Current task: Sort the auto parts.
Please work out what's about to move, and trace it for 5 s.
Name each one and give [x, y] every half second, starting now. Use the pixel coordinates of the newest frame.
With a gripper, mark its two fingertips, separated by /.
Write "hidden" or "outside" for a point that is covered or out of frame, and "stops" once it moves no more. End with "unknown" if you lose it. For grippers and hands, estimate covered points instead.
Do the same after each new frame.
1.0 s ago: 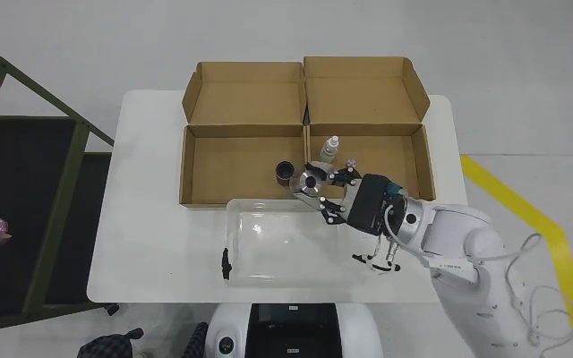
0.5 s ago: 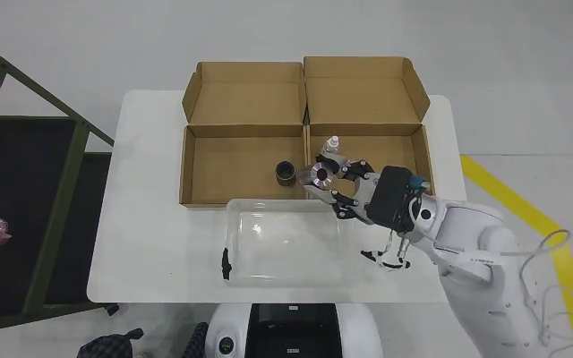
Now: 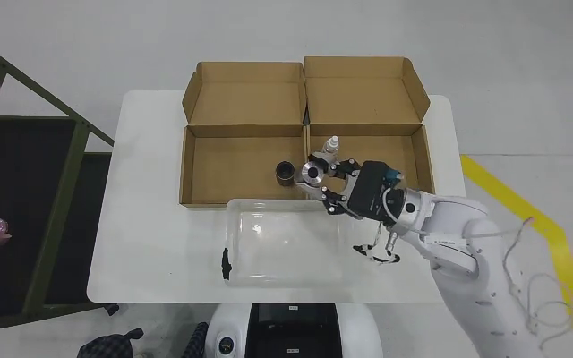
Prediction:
silver metal cylindrical bushing: [309, 174] [290, 164] [278, 158] hidden hidden hidden hidden hidden [273, 151] stops
robot's right gripper: [297, 182]/[306, 161] [276, 174]/[285, 157] [265, 157]/[274, 142] [262, 148]/[271, 135] [262, 149]/[271, 137] [262, 153]/[270, 142] [262, 153]/[272, 138] [255, 154]/[269, 133] [255, 163]/[274, 132] [306, 179]/[341, 135] [361, 194]/[407, 153]

